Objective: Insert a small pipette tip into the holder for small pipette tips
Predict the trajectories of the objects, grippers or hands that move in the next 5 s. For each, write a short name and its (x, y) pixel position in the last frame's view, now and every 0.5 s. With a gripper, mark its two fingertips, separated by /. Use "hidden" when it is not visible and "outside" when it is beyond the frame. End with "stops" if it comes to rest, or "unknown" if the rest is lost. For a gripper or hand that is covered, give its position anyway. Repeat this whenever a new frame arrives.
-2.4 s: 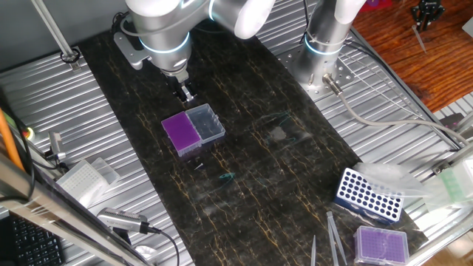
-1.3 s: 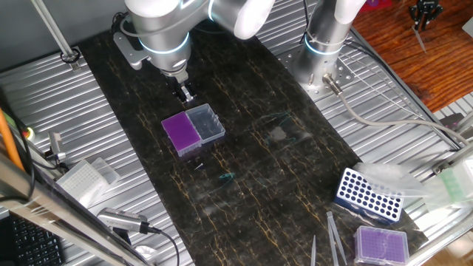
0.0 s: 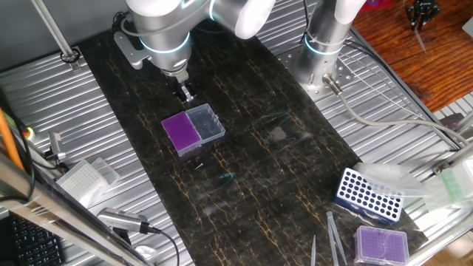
translucent plastic dropper: (419, 38) (419, 38) (417, 38) (415, 38) (418, 34) (423, 30) (428, 28) (426, 26) (421, 25) stops
gripper: (182, 98)/(182, 98) (182, 98)/(182, 98) (182, 98)/(182, 98) (179, 101)/(179, 101) (175, 116)/(175, 116) (175, 118)/(175, 118) (172, 121)/(172, 121) (165, 129)/(165, 129) (158, 139)/(158, 139) (157, 145)/(157, 145) (157, 157)/(157, 157)

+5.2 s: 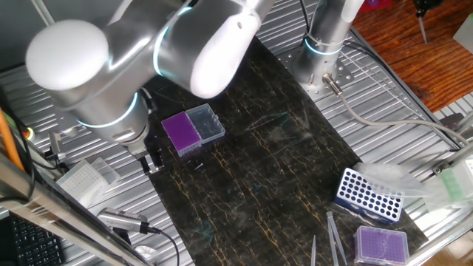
translucent plastic dropper: (422, 29) (423, 30) (426, 33) (429, 33) (433, 30) (441, 27) (449, 24) (448, 27) (451, 29) (460, 28) (466, 26)
gripper: (157, 160)/(157, 160) (156, 158)/(156, 158) (152, 166)/(152, 166) (153, 170)/(153, 170) (156, 172)/(156, 172) (156, 174)/(156, 174) stops

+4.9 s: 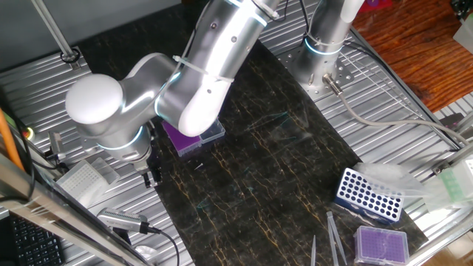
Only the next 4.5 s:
gripper: (158, 176)/(158, 176) (158, 177)/(158, 177) (159, 175)/(159, 175) (159, 176)/(159, 176) (158, 176)/(158, 176) (159, 180)/(159, 180) (165, 185)/(165, 185) (175, 178)/(175, 178) (188, 175)/(188, 175) (197, 170)/(197, 170)

